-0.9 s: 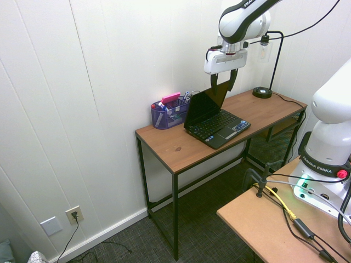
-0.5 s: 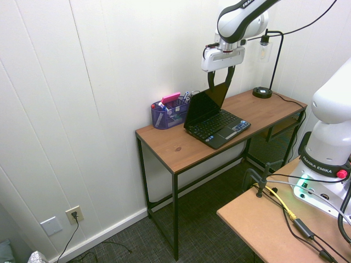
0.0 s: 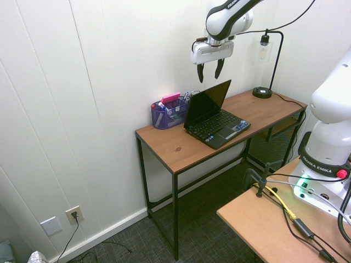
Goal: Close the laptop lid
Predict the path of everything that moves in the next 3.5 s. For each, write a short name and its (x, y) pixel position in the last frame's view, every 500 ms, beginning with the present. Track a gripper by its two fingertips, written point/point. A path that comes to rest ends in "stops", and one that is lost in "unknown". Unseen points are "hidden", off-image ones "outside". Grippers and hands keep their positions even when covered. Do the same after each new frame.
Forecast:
black laptop: (214, 117) (214, 117) (214, 117) (215, 118) (217, 123) (218, 126) (218, 128) (218, 129)
robot gripper: (201, 83)/(216, 79) (199, 89)/(211, 87) (203, 94)/(210, 93) (210, 100)/(212, 99) (216, 109)/(217, 108) (221, 117)/(222, 116) (223, 123)/(225, 123) (225, 128)/(227, 128)

